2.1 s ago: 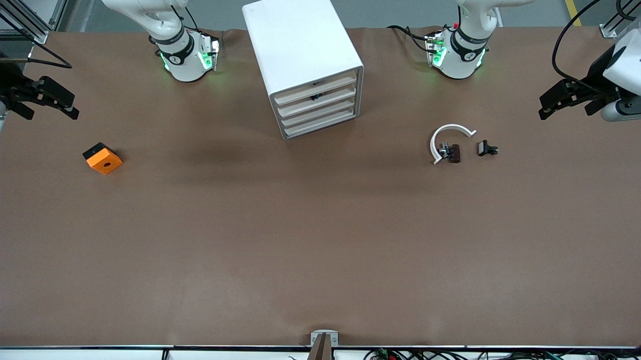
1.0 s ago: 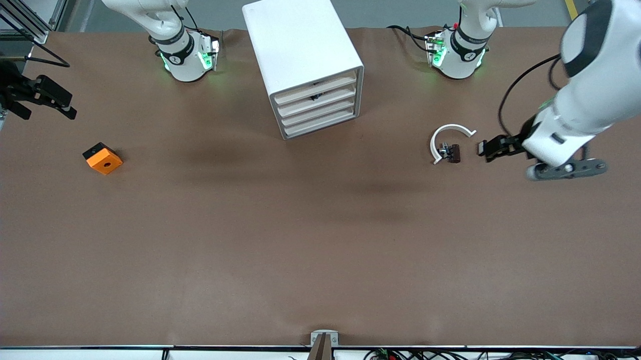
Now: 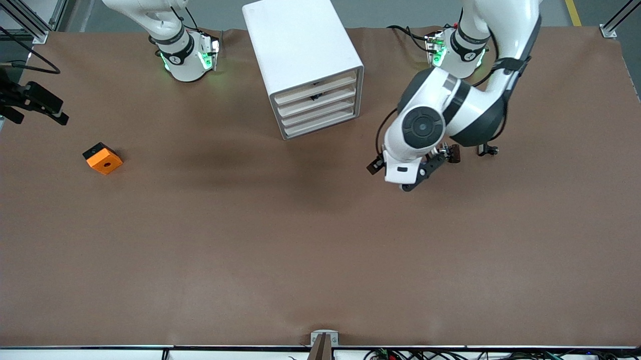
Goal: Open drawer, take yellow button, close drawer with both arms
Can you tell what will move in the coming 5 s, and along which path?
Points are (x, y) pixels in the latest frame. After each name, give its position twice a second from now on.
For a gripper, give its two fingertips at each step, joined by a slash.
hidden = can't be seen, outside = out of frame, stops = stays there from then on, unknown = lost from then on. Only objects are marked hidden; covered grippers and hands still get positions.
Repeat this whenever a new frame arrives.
white drawer: (306, 64) (306, 64) (306, 64) (306, 64) (306, 64) (306, 64) (308, 69) (314, 83) (322, 97) stops
yellow button with black body: hidden hidden hidden hidden hidden hidden hidden (329, 93) (337, 107) stops
robot's left gripper: (377, 166)/(401, 146) (350, 148)/(355, 120) (330, 134)/(327, 106) (320, 116)/(316, 97) (318, 103)/(315, 90) (315, 97)/(314, 90) (315, 96)/(314, 92) (326, 118)/(325, 115) (333, 132)/(332, 129) (339, 150)/(335, 133) (361, 176)/(357, 148)
robot's right gripper: (23, 120)/(65, 121) (43, 141)/(82, 142) (56, 156)/(93, 158) (55, 158)/(92, 160) (55, 158)/(92, 160) (56, 158)/(93, 160) (56, 158)/(93, 160) (56, 158)/(93, 161) (80, 155)/(115, 163) (167, 133)/(198, 149) (249, 101)/(274, 123)

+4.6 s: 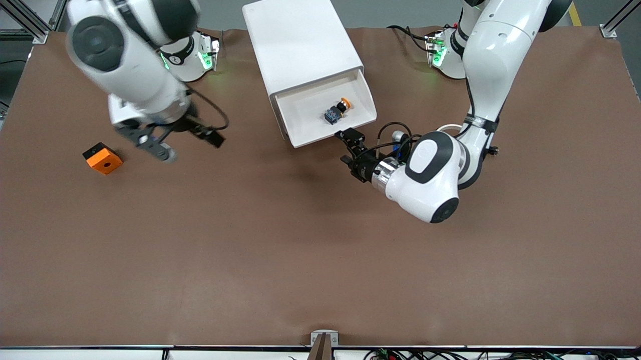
yellow button with black body: (338, 111) (338, 111) (338, 111) (338, 111) (338, 111) (338, 111) (338, 111) (338, 111) (340, 111) (341, 111) (314, 117)
robot's left gripper: (341, 155)/(336, 134) (367, 179)/(363, 151) (391, 194)/(390, 164) (405, 200)/(407, 170) (410, 215)/(420, 185) (414, 216)/(432, 191) (402, 212)/(423, 189) (384, 206)/(408, 188) (384, 194)/(411, 181) (391, 189)/(418, 178) (377, 173)/(405, 163)
robot's right gripper: (187, 125)/(216, 143) (261, 97)/(285, 119) (305, 94)/(325, 116) (320, 102)/(338, 125) (323, 105)/(341, 128) (326, 104)/(344, 126) (326, 104)/(344, 125) (326, 104)/(344, 125) (327, 107)/(343, 125) (330, 112)/(339, 121) (323, 120)/(332, 129)

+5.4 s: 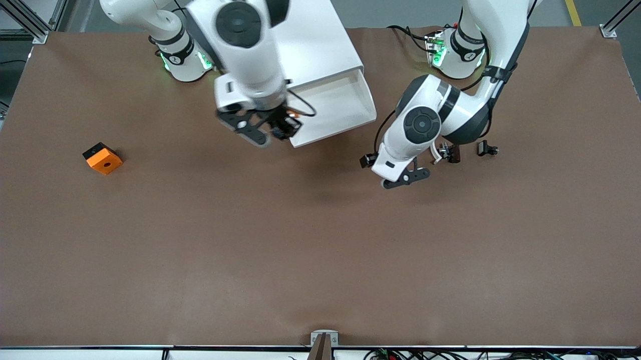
white drawer: (322, 99) (322, 98) (318, 92) (313, 82) (309, 73) (306, 66) stops
yellow button with black body: (288, 122) (186, 154) (107, 189) (84, 211) (84, 219) (97, 219) (114, 209) stops
robot's left gripper: (369, 164)/(396, 156) (345, 146)/(373, 141) (330, 131)/(357, 124) (325, 125)/(352, 119) (316, 114)/(342, 108) (311, 108)/(337, 101) (308, 103)/(333, 96) (307, 111)/(333, 104) (371, 163)/(400, 151) (428, 191)/(458, 173) (496, 170)/(537, 160)
robot's right gripper: (276, 127)/(288, 135) (180, 161)/(194, 167) (83, 199)/(97, 201) (73, 220)/(86, 221) (71, 226)/(83, 227) (89, 227)/(100, 227) (109, 215)/(120, 215) (110, 206)/(122, 207) (105, 211)/(116, 212) (109, 214)/(120, 214) (100, 216)/(121, 217)

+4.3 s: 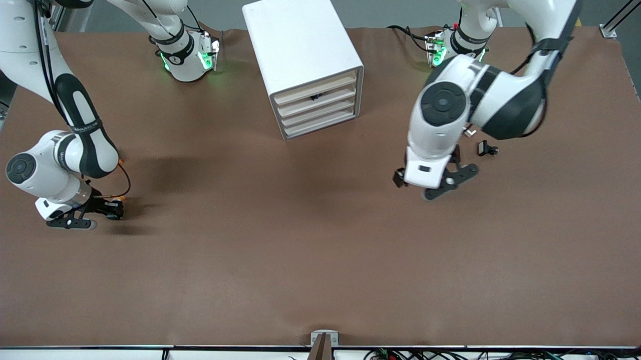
robot's left gripper: (405, 183)/(434, 166) (461, 187)/(498, 174) (535, 143)/(579, 139) (542, 106)/(586, 105) (540, 97)/(583, 96) (538, 98)/(581, 97) (538, 96)/(581, 95) (540, 93)/(583, 92) (537, 98)/(579, 97) (536, 99)/(578, 98) (532, 97)/(573, 96)
robot's right gripper: (108, 213)/(119, 213) (107, 215)/(121, 215) (83, 219)/(110, 219) (44, 210)/(78, 209) (27, 206)/(64, 202) (39, 185)/(76, 185) (28, 164)/(68, 163) (41, 157)/(85, 156) (27, 141)/(71, 141) (22, 126)/(66, 126) (14, 117)/(59, 118)

